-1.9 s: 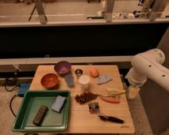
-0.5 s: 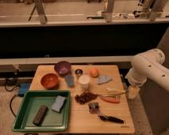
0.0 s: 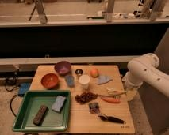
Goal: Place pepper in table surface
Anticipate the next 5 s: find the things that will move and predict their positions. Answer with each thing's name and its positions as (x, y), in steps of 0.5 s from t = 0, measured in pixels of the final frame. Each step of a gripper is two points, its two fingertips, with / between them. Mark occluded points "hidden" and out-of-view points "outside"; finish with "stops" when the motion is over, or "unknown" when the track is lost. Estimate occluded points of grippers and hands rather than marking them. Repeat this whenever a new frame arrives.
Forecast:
robot's right gripper: (128, 100)/(122, 81) (126, 102)/(119, 83) (124, 105)/(117, 86) (122, 107)/(115, 89) (119, 108)/(113, 90) (118, 110)/(111, 92) (116, 110)/(110, 93) (115, 111)/(109, 94) (114, 112)/(108, 95) stops

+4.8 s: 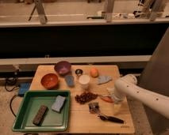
red chili pepper: (111, 100) (111, 100) (111, 100) (111, 100) (110, 101) (110, 101) (110, 101) (110, 101) (110, 102) (110, 103) (110, 104)
robot's right gripper: (113, 112)/(107, 96) (113, 113)/(107, 96) (113, 113)/(107, 96) (113, 113)/(107, 97) (114, 113)/(107, 96) (114, 108)/(108, 91) (114, 109)/(107, 93) (115, 111)/(108, 94) (117, 112)/(109, 96) (118, 114)/(110, 97) (115, 111)/(111, 102)

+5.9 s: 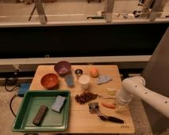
red chili pepper: (111, 106) (111, 106) (111, 106) (111, 106) (110, 106) (110, 104) (111, 98) (113, 93) (115, 93) (115, 95) (117, 98)
robot's right gripper: (118, 115)/(111, 98) (117, 115)/(110, 99) (117, 115)/(110, 99) (116, 112)/(111, 102) (114, 108)/(113, 106) (114, 105)/(114, 104) (117, 99)/(116, 98) (120, 94)/(120, 92) (121, 94)/(120, 93) (121, 97)/(120, 95) (122, 99)/(121, 97)

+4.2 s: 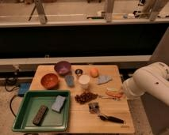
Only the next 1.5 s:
red chili pepper: (115, 94) (116, 95) (117, 100) (115, 104)
robot's right gripper: (121, 96)/(120, 95) (121, 97)/(120, 96) (122, 101)/(121, 99) (120, 105)/(119, 103)

